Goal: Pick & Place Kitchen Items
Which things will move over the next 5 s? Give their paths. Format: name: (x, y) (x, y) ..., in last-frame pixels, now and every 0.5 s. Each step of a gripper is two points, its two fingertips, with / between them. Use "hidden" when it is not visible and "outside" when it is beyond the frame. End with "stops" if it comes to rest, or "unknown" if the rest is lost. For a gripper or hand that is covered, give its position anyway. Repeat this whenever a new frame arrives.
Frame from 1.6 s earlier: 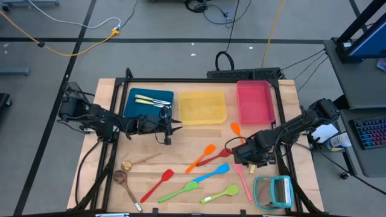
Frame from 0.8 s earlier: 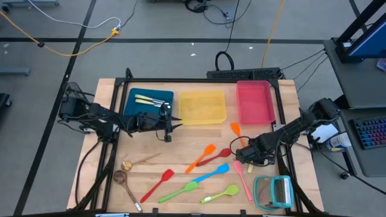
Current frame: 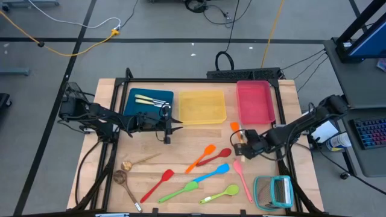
cream-handled knife: (242, 142) (221, 125) (204, 114) (198, 115) (196, 118) (197, 118) (195, 117) (193, 116) (189, 113) (180, 105) (171, 97)
robot's left gripper: (183, 123)/(183, 127) (183, 128)/(184, 132) (185, 131)/(185, 136) (187, 124)/(187, 134) (192, 122)/(192, 131) (192, 121)/(192, 130) (193, 120)/(193, 129) (192, 117)/(193, 126) (192, 120)/(193, 123) (190, 119)/(191, 123) (168, 106)/(169, 108)
robot's right gripper: (239, 151)/(242, 151) (218, 130)/(219, 128) (201, 125)/(202, 122) (194, 126)/(195, 123) (192, 126)/(192, 123) (192, 125)/(192, 122) (192, 125)/(192, 122) (188, 124)/(188, 121) (188, 122)/(188, 119) stops

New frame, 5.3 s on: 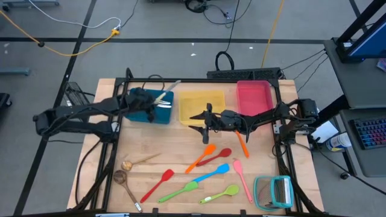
cream-handled knife: (166, 93) (157, 95) (151, 97) (153, 97) (155, 96) (154, 93) stops
teal tray: (149, 106) (149, 106) (149, 105) (150, 102) (151, 99) stops
robot's left gripper: (156, 101)/(158, 104) (141, 97)/(142, 100) (135, 101)/(135, 104) (135, 104)/(135, 108) (137, 100)/(137, 104) (143, 99)/(143, 103) (155, 103)/(156, 107) (157, 128)/(158, 133) (148, 151)/(149, 155) (140, 159)/(141, 163) (140, 157)/(141, 161)

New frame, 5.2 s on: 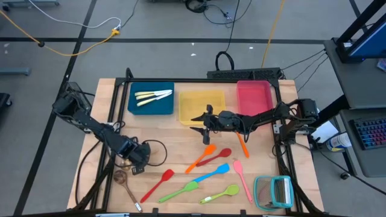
yellow tray: (202, 107) (202, 107) (202, 107) (202, 107) (201, 107) (198, 107) (195, 107) stops
light wooden ladle: (139, 161) (147, 158) (164, 139) (181, 120) (191, 108) (191, 105) stops
robot's left gripper: (142, 158)/(143, 160) (156, 156)/(156, 156) (169, 144)/(169, 145) (186, 118)/(187, 119) (197, 100)/(197, 101) (193, 101)/(194, 102) (193, 101)/(193, 102) (192, 100)/(193, 103) (194, 95)/(195, 99) (179, 106)/(180, 110) (159, 138)/(160, 142)
robot's right gripper: (190, 127)/(191, 120) (190, 127)/(191, 120) (198, 127)/(199, 121) (215, 128)/(216, 122) (219, 128)/(221, 122) (216, 123)/(218, 117) (215, 122)/(217, 116) (213, 120)/(215, 114) (212, 122)/(213, 116) (206, 128)/(207, 121) (203, 129)/(203, 120)

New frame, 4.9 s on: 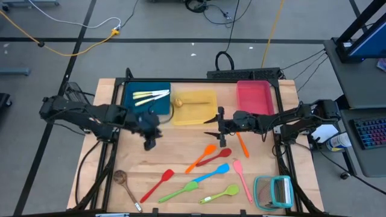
dark wooden spoon: (127, 189) (127, 189) (127, 189) (127, 189) (127, 189) (130, 188) (139, 186) (148, 183) stops
robot's left gripper: (162, 132)/(163, 136) (147, 164)/(150, 166) (131, 185)/(135, 186) (128, 193)/(133, 193) (125, 191)/(130, 191) (124, 193)/(128, 193) (130, 184)/(134, 184) (136, 184)/(140, 184) (143, 182)/(146, 183) (145, 186)/(148, 188) (144, 187)/(147, 188)
robot's right gripper: (204, 131)/(203, 122) (202, 126)/(202, 116) (202, 126)/(202, 117) (202, 123)/(203, 114) (204, 131)/(204, 122) (205, 134)/(205, 126) stops

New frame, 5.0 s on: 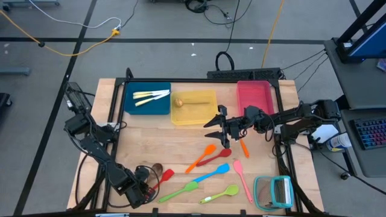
dark wooden spoon: (148, 183) (154, 164) (160, 146) (178, 121) (192, 102) (190, 106) (192, 109) stops
robot's left gripper: (144, 187)/(147, 188) (146, 181)/(147, 182) (153, 153)/(154, 154) (172, 121)/(173, 122) (191, 101)/(192, 103) (187, 105)/(188, 107) (188, 108)/(188, 110) (188, 106)/(189, 111) (194, 99)/(196, 104) (194, 108)/(195, 113) (194, 110)/(194, 115)
robot's right gripper: (205, 134)/(204, 126) (206, 134)/(204, 125) (202, 120)/(203, 111) (202, 122)/(204, 116) (210, 121)/(213, 115) (212, 129)/(214, 123) (211, 131)/(213, 125) (206, 128)/(208, 121) (206, 129)/(207, 121) (208, 149)/(207, 141) (208, 165)/(205, 158)

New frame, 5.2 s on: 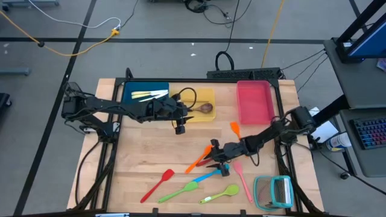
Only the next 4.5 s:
red silicone spoon: (215, 157) (215, 158) (215, 159) (214, 146) (207, 124) (200, 108) (198, 104) (197, 109) (196, 111) (196, 114)
robot's left gripper: (193, 111)/(193, 116) (192, 111)/(193, 117) (192, 112)/(192, 117) (193, 121)/(193, 126) (182, 117)/(183, 123) (175, 117)/(177, 124) (174, 118)/(175, 124) stops
robot's right gripper: (206, 167)/(204, 160) (206, 166)/(204, 160) (204, 164)/(203, 162) (200, 156)/(199, 153) (199, 116)/(200, 113) (179, 101)/(180, 99) (183, 102)/(184, 100) (182, 107)/(183, 104) (183, 110)/(183, 108) (181, 110)/(182, 105)

